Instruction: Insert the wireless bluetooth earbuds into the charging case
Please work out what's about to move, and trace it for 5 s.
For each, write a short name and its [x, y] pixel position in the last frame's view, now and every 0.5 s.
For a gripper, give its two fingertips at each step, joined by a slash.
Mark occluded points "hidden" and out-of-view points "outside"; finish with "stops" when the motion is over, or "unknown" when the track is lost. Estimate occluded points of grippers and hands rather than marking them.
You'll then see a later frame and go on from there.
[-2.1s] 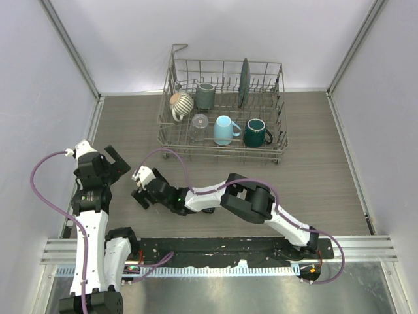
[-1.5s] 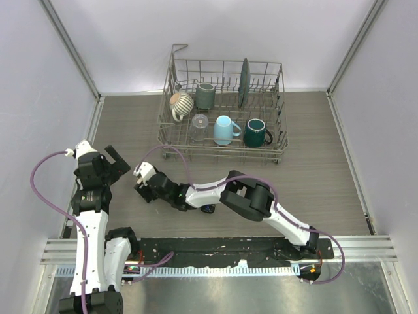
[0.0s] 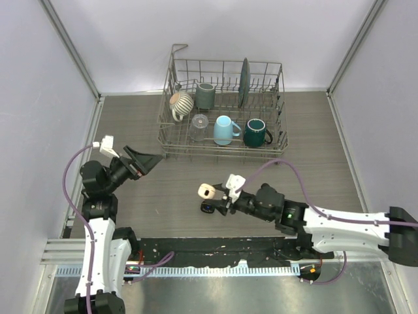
cream earbud charging case: [206, 191] [215, 191] [222, 190] [222, 190] [222, 189] [219, 185] [205, 179] [195, 175] [187, 172] [182, 173] [179, 174]
robot's left gripper: [152, 160]/[161, 155] [187, 175]/[193, 180] [206, 185]/[216, 191] [222, 188]/[225, 190] [224, 189]/[227, 192] [225, 190]/[226, 192] [208, 179]/[211, 182] [195, 174]/[198, 177] [190, 170]/[194, 174] [185, 172]/[188, 176] [184, 172]/[187, 176]
robot's right gripper: [206, 198]/[211, 186] [221, 197]/[226, 184] [221, 198]/[226, 185] [221, 198]/[226, 185] [221, 195]/[227, 183] [221, 194]/[227, 182] [228, 184]/[245, 170] [224, 163]/[242, 160] [215, 169]/[231, 169] [220, 177]/[234, 177] [227, 184]/[238, 187]

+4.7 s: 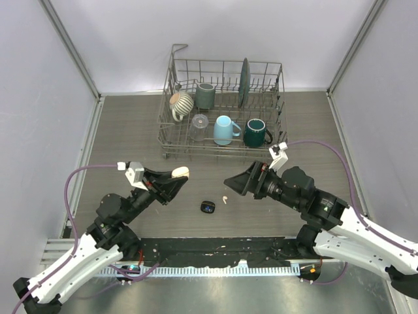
cream earbud charging case: [180, 174] [178, 174] [176, 174] [180, 174] [182, 175] [184, 177] [187, 175] [192, 174] stops
robot's left gripper: [183, 172]/[187, 176] [182, 171]/[186, 175] [180, 171]/[184, 176] [182, 171]/[186, 176] [185, 172]/[189, 177] [186, 174]/[190, 180] [190, 172]/[194, 178] [196, 171]/[199, 177] stops
robot's right gripper: [225, 181]/[238, 183] [229, 183]/[240, 186] [224, 185]/[236, 192] [220, 178]/[230, 187] [216, 180]/[229, 187] [210, 176]/[216, 185] [198, 170]/[199, 182] [194, 171]/[195, 180] [194, 171]/[194, 178] stops

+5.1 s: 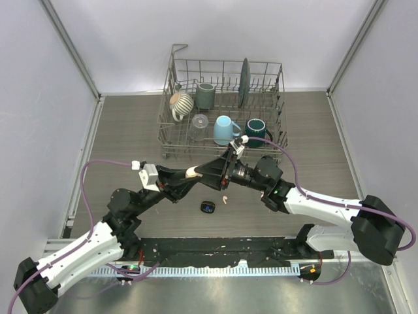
cream earbud charging case: [193, 173] [194, 174] [194, 177] [199, 177] [203, 178] [201, 178] [199, 177] [197, 177] [199, 177] [200, 177] [195, 176]
robot's left gripper: [197, 171]/[200, 176] [198, 171]/[201, 176] [196, 174]/[199, 180] [203, 176]/[206, 182] [206, 178]/[208, 184] [206, 179]/[207, 185] [205, 184]/[206, 190] [201, 178]/[203, 184] [203, 179]/[205, 185] [203, 178]/[205, 184] [199, 176]/[201, 182]
robot's right gripper: [195, 170]/[195, 177] [197, 169]/[197, 180] [211, 170]/[220, 173] [209, 180]/[222, 179] [210, 181]/[222, 181] [208, 181]/[218, 184] [208, 175]/[215, 180] [205, 178]/[210, 183] [202, 181]/[204, 184] [204, 181]/[205, 184] [212, 179]/[217, 183]

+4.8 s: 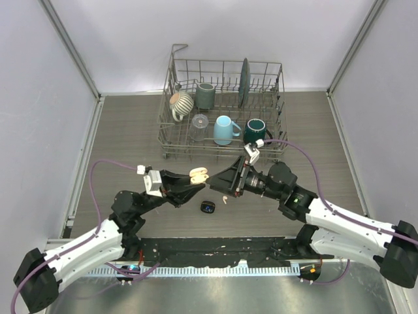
cream earbud charging case: [199, 176] [188, 177] [187, 177] [187, 177] [187, 178] [187, 178] [187, 178] stops
cream wireless earbud: [263, 193] hidden hidden [263, 193] [263, 193] [263, 193] [262, 193] [257, 196] [247, 201] stops
robot's left gripper: [202, 177]/[204, 183] [192, 177]/[195, 183] [191, 178]/[194, 184] [191, 178]/[194, 184] [191, 178]/[194, 184] [192, 179]/[194, 184] [191, 179]/[193, 185] stops
robot's right gripper: [207, 180]/[211, 185] [238, 174]/[251, 182] [255, 187]/[274, 195] [261, 186]/[274, 192] [259, 189]/[269, 193] [261, 191]/[268, 193] [261, 191]/[265, 192] [256, 193]/[260, 194] [244, 199]/[249, 200] [242, 198]/[251, 199] [245, 198]/[252, 199]

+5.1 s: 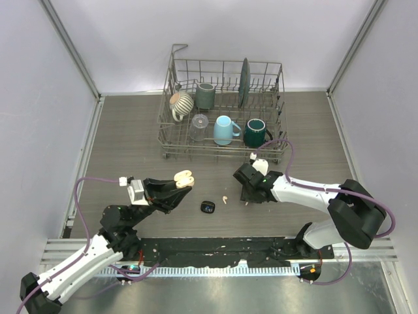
cream wireless earbud: [247, 201] [247, 201] [248, 202] [249, 202] hidden hidden hidden [218, 175] [209, 175] [199, 180] [196, 181]
robot's right gripper: [245, 198]/[252, 199] [245, 198]/[252, 199] [246, 198]/[252, 199] [247, 198]/[251, 199] [246, 190]/[251, 190] [250, 179]/[254, 180] [238, 168]/[243, 168] [218, 175]/[223, 173] [205, 175]/[210, 172] [196, 181]/[201, 178] [194, 182]/[198, 178]

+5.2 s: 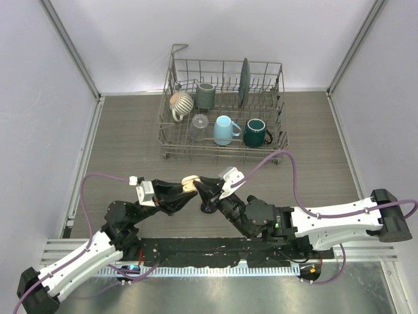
robot's right gripper: [195, 181]/[199, 177] [194, 180]/[199, 177] [193, 179]/[198, 176] [193, 181]/[198, 178] [193, 184]/[197, 180] [189, 183]/[205, 172] [203, 155]/[217, 154] [188, 182]/[198, 182] [189, 182]/[195, 183] [191, 181]/[195, 181] [191, 181]/[197, 180]

